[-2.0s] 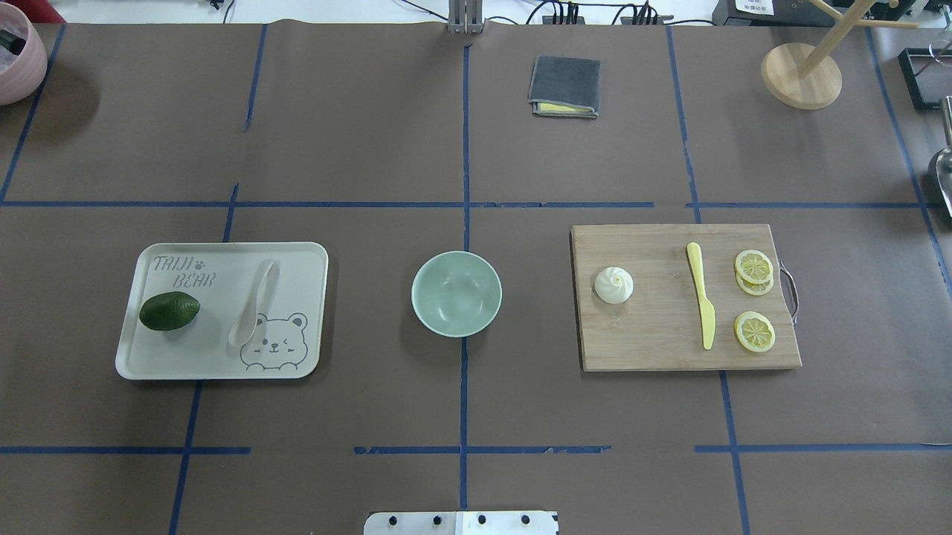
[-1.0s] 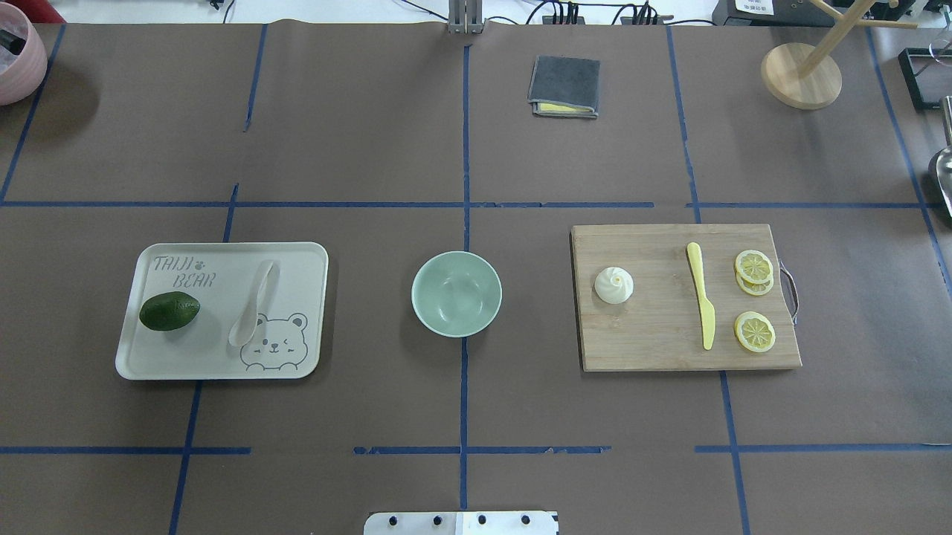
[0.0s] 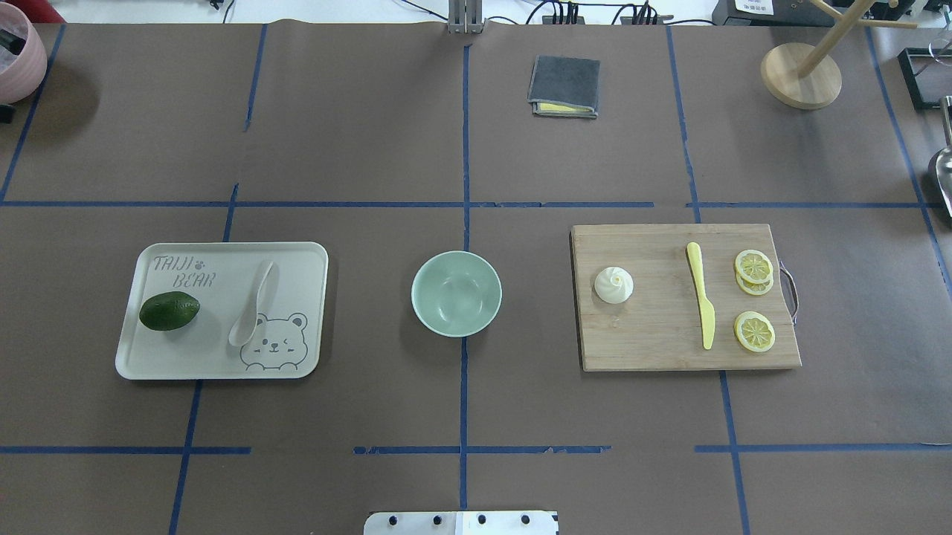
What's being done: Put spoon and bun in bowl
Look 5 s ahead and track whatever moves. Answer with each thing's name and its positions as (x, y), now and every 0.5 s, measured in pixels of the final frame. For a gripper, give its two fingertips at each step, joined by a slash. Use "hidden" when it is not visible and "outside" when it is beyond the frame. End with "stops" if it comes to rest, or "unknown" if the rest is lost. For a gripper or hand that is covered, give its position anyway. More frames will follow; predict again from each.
white soup spoon: (253, 305) (253, 305) (253, 305) (253, 305) (253, 305) (253, 305) (253, 305) (256, 304) (308, 288) (391, 284) (438, 297)
robot's left gripper: (27, 102)/(75, 133) (175, 199)/(226, 216) (232, 266)/(284, 278) (232, 274)/(279, 285) (244, 277)/(275, 284) (251, 279)/(269, 283) (253, 280)/(269, 283) (262, 276)/(272, 278) (321, 255)/(332, 255) (412, 257)/(422, 254) (437, 281)/(447, 278)

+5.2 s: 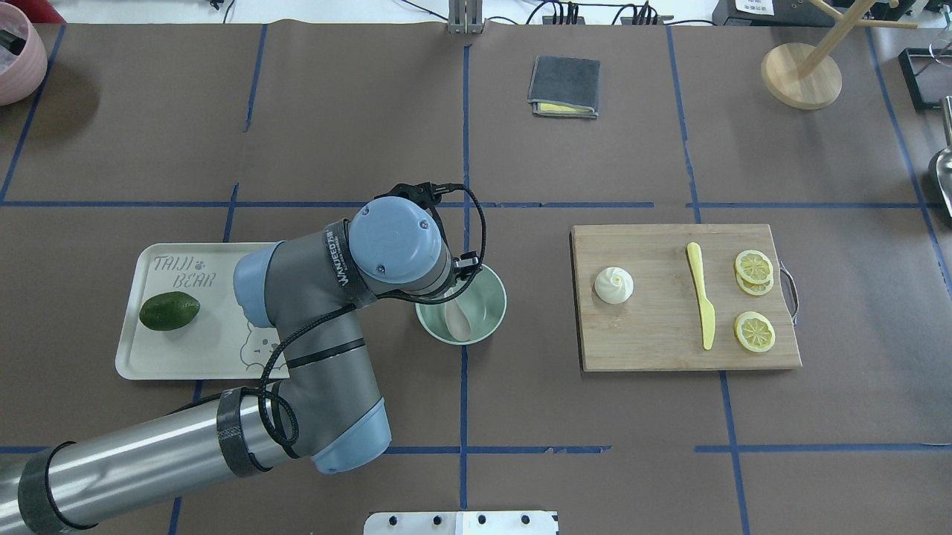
white steamed bun: (613, 284) (613, 284) (613, 284) (613, 284) (613, 284) (613, 284) (613, 284) (613, 284) (613, 284) (588, 277) (561, 269)
robot's left gripper: (433, 283)/(451, 279) (383, 266)/(441, 266) (239, 156)/(293, 183) outside/(52, 120) outside outside stops
robot's right gripper: outside outside (919, 106)/outside (812, 100)/(858, 87) (702, 126)/(757, 113) (631, 216)/(689, 198) (616, 264)/(666, 248) (610, 281)/(655, 265) (605, 294)/(646, 279) (619, 288)/(627, 286) (580, 268)/(586, 267)

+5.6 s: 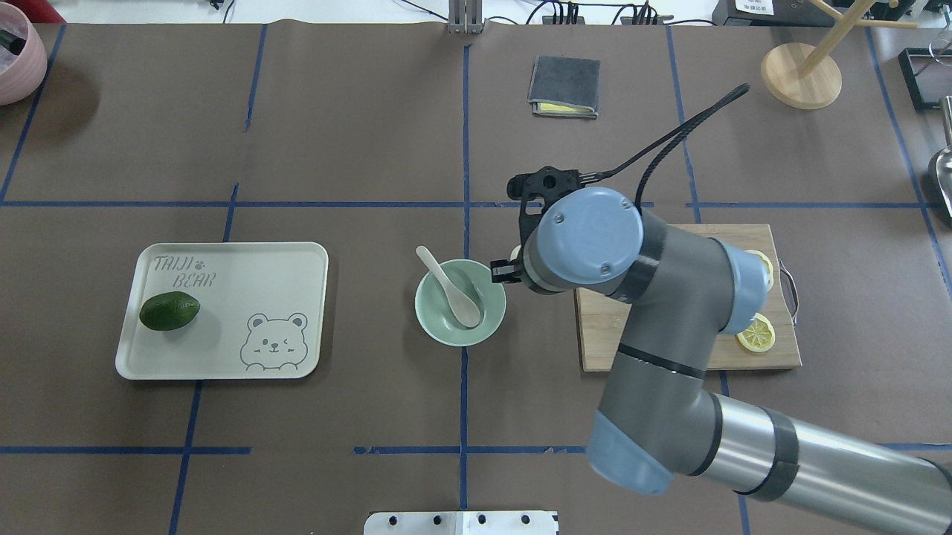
white steamed bun: (530, 260) (509, 274) (489, 289) (473, 300) stops
robot's right gripper: (497, 281)/(501, 280) (472, 302)/(485, 301) (450, 289)/(506, 282) (564, 176)/(622, 157) (813, 108)/(864, 77) outside outside outside outside stops

